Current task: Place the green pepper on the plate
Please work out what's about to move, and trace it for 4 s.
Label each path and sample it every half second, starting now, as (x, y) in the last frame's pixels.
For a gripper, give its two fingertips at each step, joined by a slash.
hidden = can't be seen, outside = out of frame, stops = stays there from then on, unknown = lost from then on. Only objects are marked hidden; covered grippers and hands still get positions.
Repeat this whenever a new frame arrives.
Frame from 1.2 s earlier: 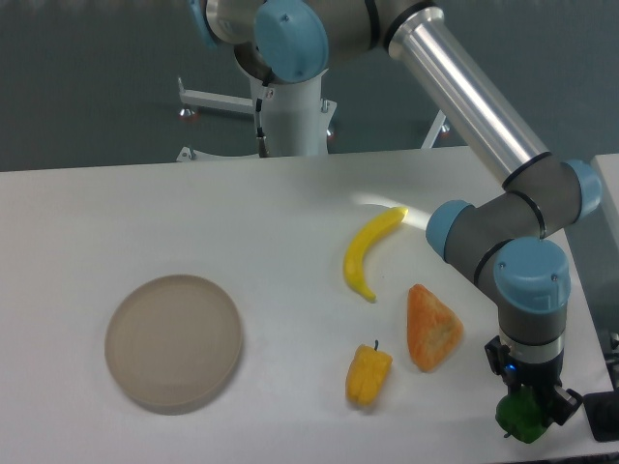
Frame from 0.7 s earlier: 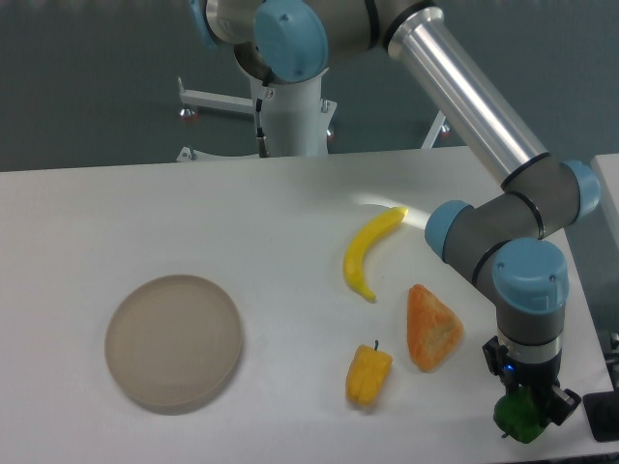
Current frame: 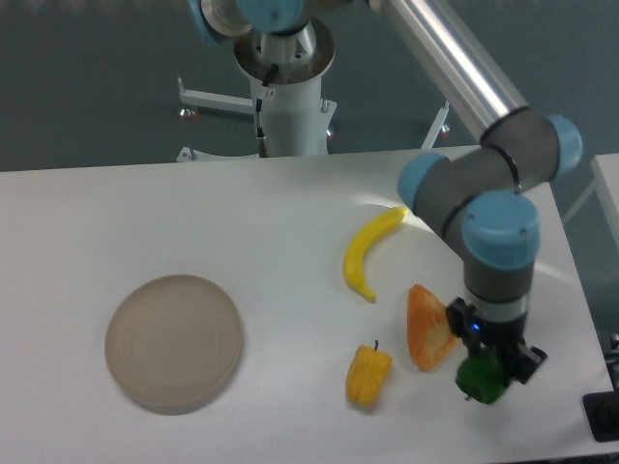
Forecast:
green pepper: (483, 376) (380, 330) (277, 322) (205, 328) (178, 334) (173, 336) (172, 338) (176, 338) (178, 336)
gripper: (505, 376)/(485, 361) (397, 323)/(377, 312) (286, 315)/(266, 308) (214, 323)/(194, 317) (188, 332)/(169, 327) (186, 332)/(166, 326) (186, 334)/(166, 327) (197, 334)/(151, 319) (239, 330)/(188, 314)

